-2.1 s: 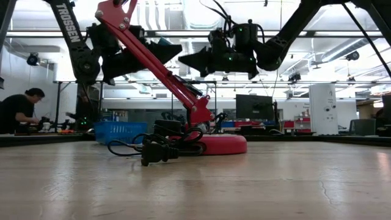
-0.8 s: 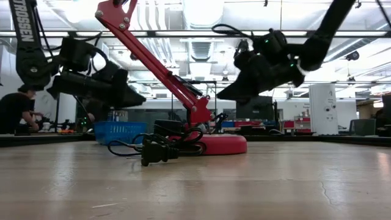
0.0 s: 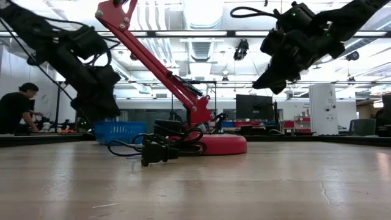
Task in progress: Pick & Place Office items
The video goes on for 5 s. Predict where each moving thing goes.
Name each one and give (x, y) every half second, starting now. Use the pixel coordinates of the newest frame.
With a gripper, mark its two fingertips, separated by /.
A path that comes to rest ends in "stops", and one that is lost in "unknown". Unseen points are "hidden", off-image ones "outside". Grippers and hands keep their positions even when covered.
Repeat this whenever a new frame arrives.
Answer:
robot's left gripper: (115, 117)/(119, 115) (113, 128)/(117, 127) (116, 127)/(123, 125) (123, 112)/(130, 110) (131, 78)/(135, 75) (137, 73)/(138, 68) (138, 63)/(136, 56) (137, 60)/(134, 52) (137, 57)/(133, 50) stops
robot's right gripper: (253, 88)/(253, 88) (254, 86)/(254, 86) (254, 86)/(254, 86) (254, 86)/(254, 86) (255, 87)/(254, 88) (256, 94)/(254, 104) (229, 114)/(239, 125) (222, 129)/(238, 134) (222, 132)/(241, 136) (214, 137)/(232, 143) (221, 146)/(237, 145)

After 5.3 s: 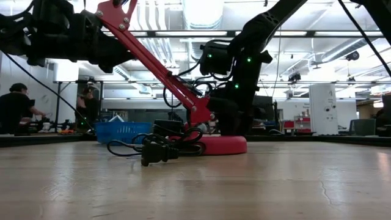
white rounded block: (211, 129) (210, 130) (210, 130) (212, 131) (215, 133) (218, 135) (221, 106) (227, 70) (239, 61) (246, 48) (301, 25)
robot's right gripper: (225, 147)/(235, 146) (219, 143)/(226, 143) (213, 143)/(217, 142) (215, 145)/(217, 145) (217, 148)/(218, 147) (220, 146)/(222, 145) (225, 116)/(228, 117) (223, 68)/(223, 72) (236, 63)/(235, 68) (244, 51)/(239, 57) (301, 25)/(288, 38)

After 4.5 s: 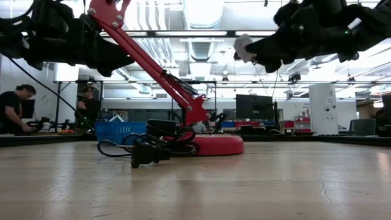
white rounded block: (246, 48) (301, 25) (354, 11) hidden hidden hidden hidden hidden (363, 32) (299, 21) (223, 57)
robot's right gripper: (244, 51)/(239, 57) (301, 25)/(288, 38) outside/(342, 16) outside outside outside outside outside outside/(380, 57) (305, 15)/(291, 30) (218, 60)/(215, 67)

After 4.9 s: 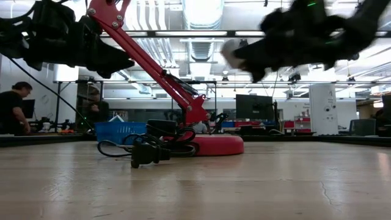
white rounded block: (233, 54) (186, 68) (158, 81) (142, 93) (132, 105) (134, 114) (135, 118) (137, 120) stops
robot's left gripper: (135, 63)/(131, 56) (132, 76)/(131, 73) (127, 85)/(130, 84) (119, 90)/(125, 90) (119, 90)/(124, 90) (120, 89)/(125, 89) stops
robot's right gripper: (235, 55)/(230, 63) (174, 72)/(172, 77) (156, 65)/(155, 70) (137, 84)/(138, 90) (130, 103)/(131, 110) (132, 109)/(135, 116) (134, 114)/(137, 120) (132, 109)/(136, 118) (137, 112)/(142, 118) (153, 115)/(156, 119) (151, 92)/(149, 99)

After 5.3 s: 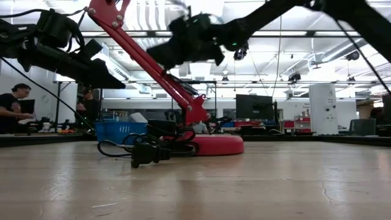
robot's left gripper: (121, 87)/(125, 87) (122, 86)/(126, 85) (122, 85)/(126, 85) (123, 85)/(126, 85) (134, 84)/(134, 81) (160, 103)/(160, 101) (177, 116)/(177, 115) (176, 126)/(174, 127) (177, 134)/(175, 135) stops
robot's right gripper: (147, 52)/(143, 58) (180, 73)/(177, 78) (196, 104)/(194, 107) (198, 102)/(197, 104) (185, 102)/(183, 105) (193, 80)/(190, 84) (212, 60)/(207, 65) (216, 61)/(211, 65) (216, 63)/(211, 66) stops

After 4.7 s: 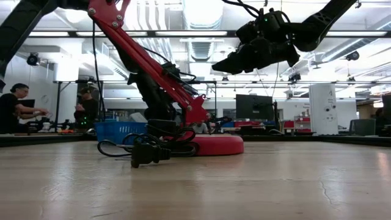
yellow binder clip: hidden hidden hidden (174, 101) (153, 94) (145, 100) (134, 106) (125, 113) (122, 119) (122, 122) (122, 123)
robot's left gripper: (178, 137)/(176, 138) (176, 137)/(175, 138) (183, 128)/(182, 129) (172, 98)/(172, 99) (150, 94)/(151, 94) (142, 100)/(143, 100) (129, 104)/(131, 104) (119, 113)/(120, 113) (115, 120)/(116, 120) stops

